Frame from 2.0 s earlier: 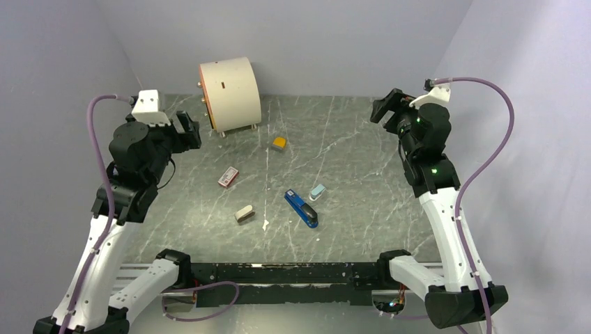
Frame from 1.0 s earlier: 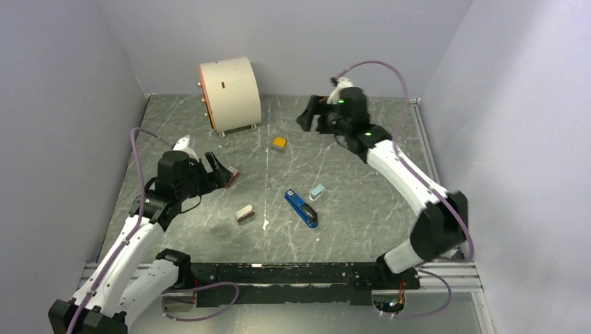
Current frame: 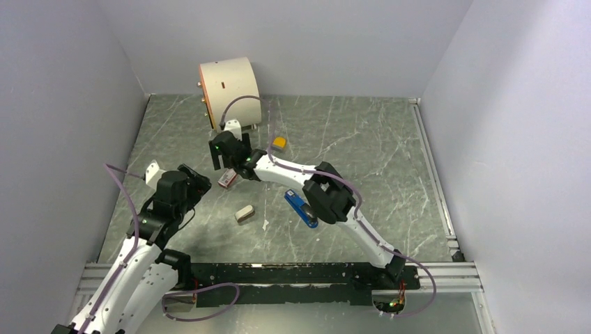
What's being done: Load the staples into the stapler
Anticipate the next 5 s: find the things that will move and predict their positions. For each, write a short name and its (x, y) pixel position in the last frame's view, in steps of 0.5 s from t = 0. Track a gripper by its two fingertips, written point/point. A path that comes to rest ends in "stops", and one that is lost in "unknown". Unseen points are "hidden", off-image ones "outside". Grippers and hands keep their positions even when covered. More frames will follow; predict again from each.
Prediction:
red and white staple box: (228, 176) (228, 180) (234, 182) (236, 183) (236, 183) (236, 183) (236, 183) (236, 183) (236, 183) (239, 184) (242, 182)
robot's left gripper: (190, 197)/(207, 179) (194, 201)/(210, 185) (206, 202)/(218, 191) (211, 198)/(222, 188) (216, 189)/(222, 184) (221, 185)/(226, 179) (224, 182)/(228, 178) (227, 183)/(230, 180) (231, 183)/(233, 180) (237, 185)/(239, 182) (234, 187)/(241, 178)
robot's right gripper: (218, 159)/(239, 154) (226, 167)/(243, 161) (243, 172)/(254, 168) (245, 167)/(257, 156) (236, 188)/(239, 172) (239, 187)/(240, 177) (238, 188)/(238, 178) (238, 187)/(237, 178) (237, 186)/(237, 178) (241, 189)/(243, 170) (254, 174)/(261, 158)

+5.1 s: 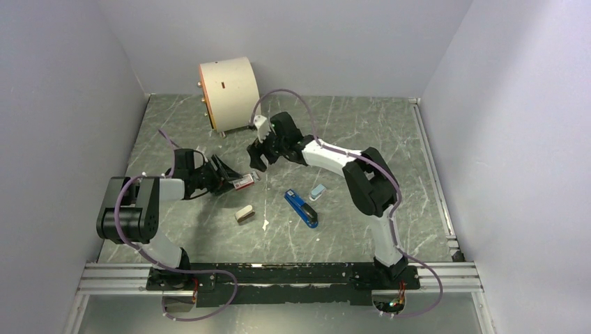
red and white staple box: (243, 182) (243, 182) (243, 182) (243, 182) (242, 181) (237, 180) (228, 178) (227, 178) hidden hidden hidden
grey inner staple tray: (248, 179) (248, 179) (248, 179) (248, 179) (252, 176) (257, 172) (261, 168) stops
robot's left gripper: (234, 187)/(241, 177) (235, 187)/(238, 183) (236, 187)/(238, 185) (236, 187)/(237, 185) (237, 186)/(237, 186) (229, 185)/(230, 184) (211, 186)/(220, 177) (217, 168)/(231, 164) (230, 180)/(244, 178) (229, 182)/(242, 180) (232, 186)/(245, 183)
robot's right gripper: (250, 166)/(262, 152) (249, 164)/(262, 157) (249, 172)/(258, 167) (257, 172)/(260, 170) (260, 172)/(260, 172) (270, 162)/(270, 162) (267, 161)/(277, 158) (296, 154)/(315, 153) (315, 185)/(334, 190) (316, 187)/(326, 190) (317, 180)/(323, 181)

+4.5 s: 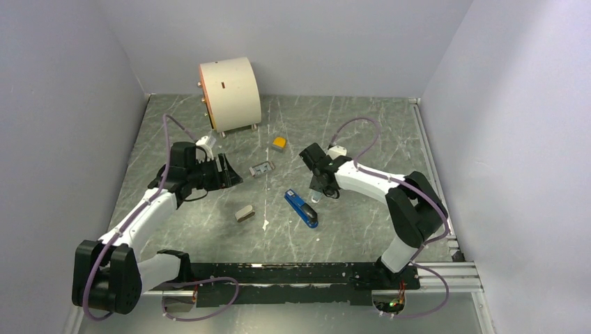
small light blue stapler: (318, 193) (319, 189) (319, 188) (317, 180) (311, 167) (311, 165) stops
robot's left gripper: (228, 183)/(242, 180) (233, 186)/(247, 184) (251, 184)/(263, 180) (272, 184)/(285, 179) (299, 171)/(306, 166) (303, 169)/(308, 167) (305, 172)/(305, 172) (303, 169)/(303, 169) (301, 174)/(301, 175) (302, 174)/(302, 174) (304, 170)/(305, 170)
robot's right gripper: (318, 187)/(325, 190) (315, 180)/(325, 181) (317, 186)/(325, 187) (317, 177)/(322, 178) (311, 167)/(315, 169) (311, 166)/(314, 169) (311, 165)/(315, 167) (318, 158)/(322, 160) (322, 150)/(327, 153) (318, 147)/(333, 156) (308, 153)/(321, 161)

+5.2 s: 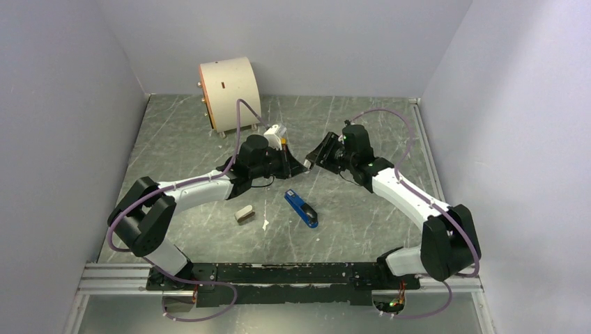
small light blue stapler: (312, 162) (319, 164) (324, 169) stops
large blue and black stapler: (301, 209) (301, 209) (301, 209) (301, 209) (301, 209) (301, 209) (300, 209) (296, 199) (295, 196) (296, 190) (299, 183)
robot's left gripper: (305, 169)/(305, 169) (292, 171)/(305, 170) (277, 174)/(293, 173) (273, 178)/(290, 176) (273, 180)/(290, 178) (264, 191)/(282, 186) (266, 192)/(282, 188) (275, 199)/(287, 196) (292, 207)/(294, 206) (292, 202)/(294, 202) (295, 202)/(297, 202)
robot's right gripper: (307, 157)/(317, 162) (313, 156)/(319, 158) (321, 169)/(328, 170) (322, 174)/(330, 174) (319, 171)/(338, 172) (306, 209)/(322, 205) (306, 220)/(314, 217) (299, 208)/(306, 208) (297, 203)/(304, 204) (304, 183)/(311, 184) (307, 140)/(314, 140)

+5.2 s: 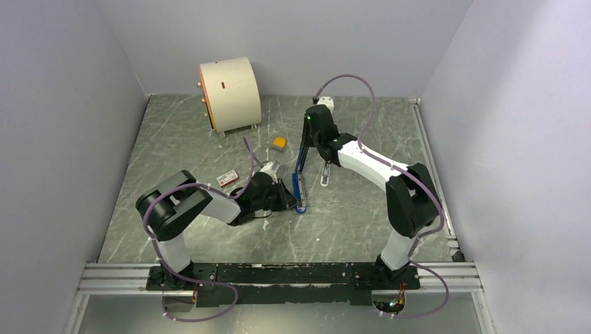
robot's left gripper: (296, 204)/(298, 203) (297, 205)/(299, 205) (297, 207)/(299, 207) (294, 207)/(297, 206) (288, 203)/(295, 201) (274, 201)/(283, 199) (230, 186)/(249, 178) (208, 204)/(230, 194) (225, 220)/(230, 218) (232, 220)/(235, 219) (226, 215)/(233, 212)
robot's right gripper: (304, 135)/(310, 135) (294, 135)/(309, 135) (296, 138)/(315, 140) (304, 134)/(323, 136) (312, 138)/(332, 141) (315, 156)/(330, 157) (279, 185)/(289, 182) (250, 195)/(257, 192) (253, 205)/(258, 203) (257, 212)/(262, 210) (260, 204)/(266, 202)

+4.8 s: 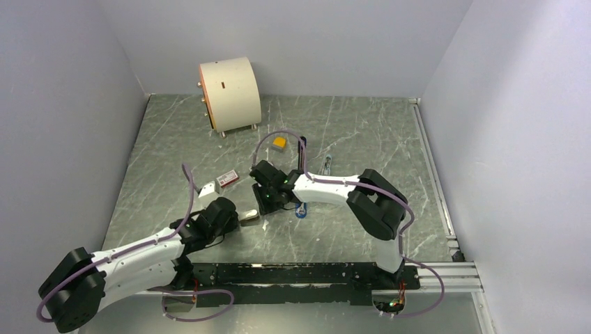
small beige stapler: (248, 217) (248, 217) (248, 217) (252, 213) (251, 211) (250, 211) (254, 210) (267, 206) stops
robot's left gripper: (232, 219)/(236, 217) (224, 208)/(228, 207) (235, 226)/(238, 226) (246, 220)/(249, 219) (243, 218)/(247, 217) (236, 218)/(243, 216) (237, 220)/(250, 216) (255, 218)/(262, 217) (265, 218)/(267, 217) stops
robot's right gripper: (261, 213)/(267, 211) (251, 198)/(257, 196) (254, 205)/(256, 204) (260, 217)/(263, 215) (263, 212)/(272, 208) (252, 219)/(262, 212) (254, 213)/(260, 210) (269, 211)/(275, 210) stops

